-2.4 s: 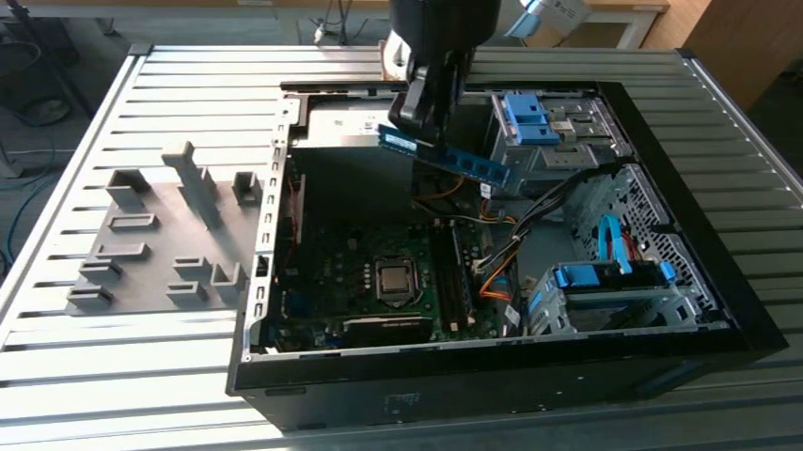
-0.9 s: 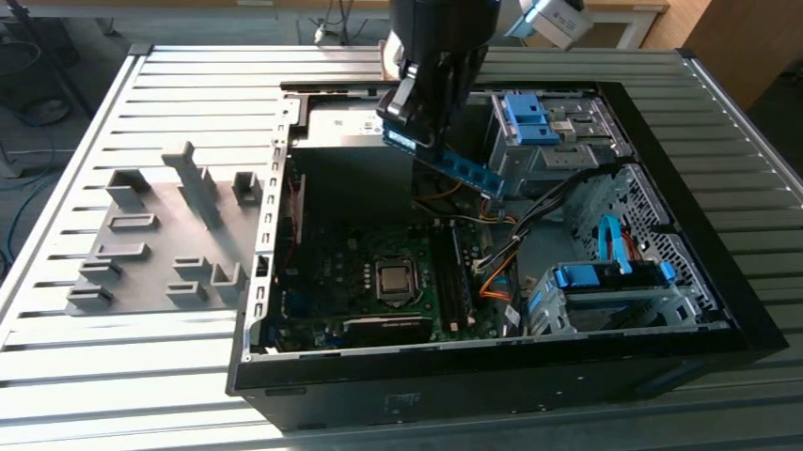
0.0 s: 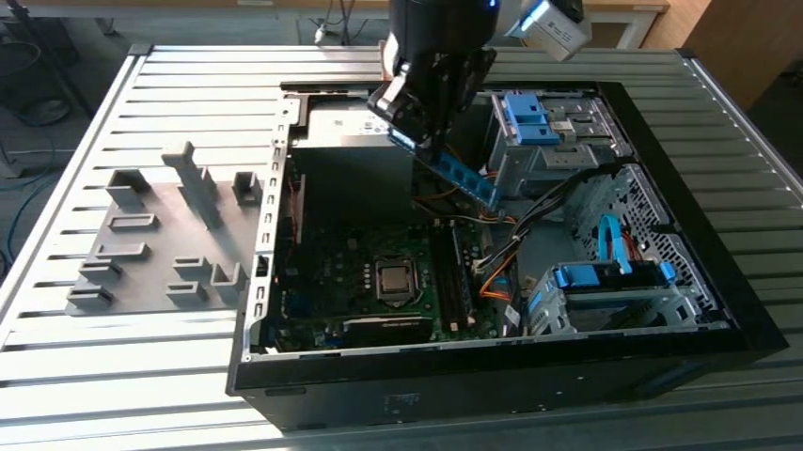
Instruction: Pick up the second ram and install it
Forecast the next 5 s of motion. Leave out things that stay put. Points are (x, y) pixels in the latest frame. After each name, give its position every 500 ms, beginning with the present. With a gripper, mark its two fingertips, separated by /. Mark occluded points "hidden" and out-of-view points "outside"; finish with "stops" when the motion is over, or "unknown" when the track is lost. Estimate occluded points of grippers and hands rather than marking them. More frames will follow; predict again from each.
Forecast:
blue RAM stick: (442, 164) (441, 165) (440, 167) (439, 169) (438, 170) (437, 171) (436, 173) (434, 174) stops

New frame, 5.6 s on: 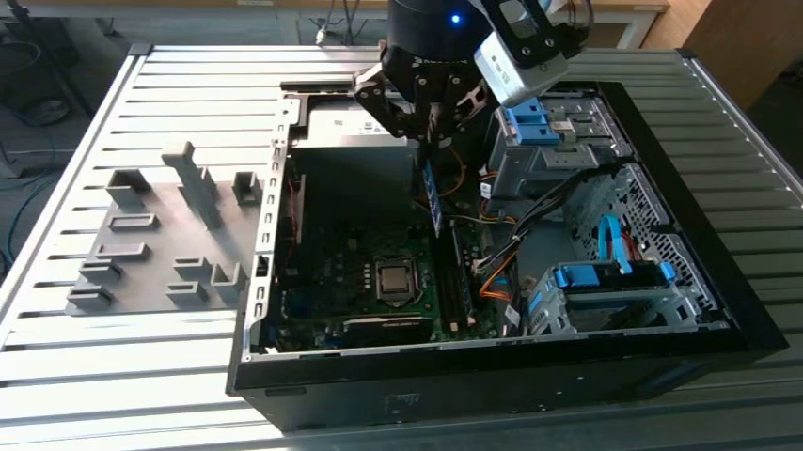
blue RAM stick: (429, 177) (434, 179) (439, 180) (444, 182) (449, 184) (454, 188) (457, 191) stops
gripper: (426, 166)/(422, 166) (429, 166)/(425, 166) (439, 167)/(435, 168) (443, 168)/(439, 168) (445, 171)/(441, 171) (450, 176)/(446, 176) (452, 179)/(448, 179) stops

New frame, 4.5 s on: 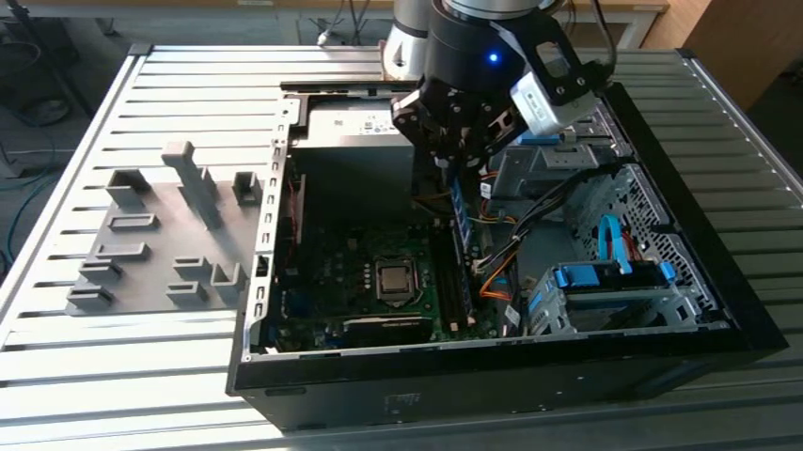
blue RAM stick: (458, 195) (458, 197) (457, 200) (457, 204) (457, 209) (457, 214) (457, 220) (457, 226) (457, 232) (457, 236) (457, 240)
gripper: (453, 182)/(449, 183) (452, 184)/(448, 184) (452, 185)/(448, 185) (451, 189)/(447, 189) (452, 194)/(448, 194) (453, 198)/(449, 199) (451, 204)/(447, 205) (452, 210)/(448, 210) (452, 214)/(449, 214) (451, 218)/(448, 219) (450, 223)/(447, 223)

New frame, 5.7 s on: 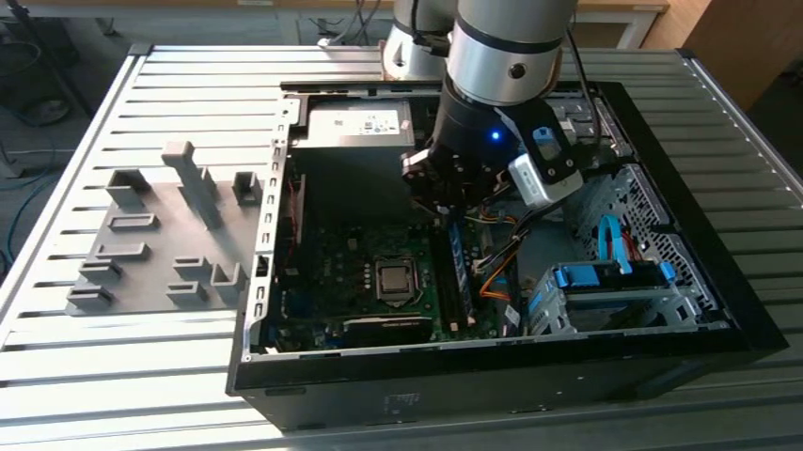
blue RAM stick: (457, 246) (457, 249) (457, 252) (457, 255) (457, 258) (457, 261) (457, 264) (457, 266) stops
gripper: (452, 225)/(448, 225) (452, 226)/(448, 226) (451, 230)/(447, 230) (450, 233)/(447, 233) (450, 236)/(447, 236) (450, 238)/(446, 238) (449, 241)/(446, 241) stops

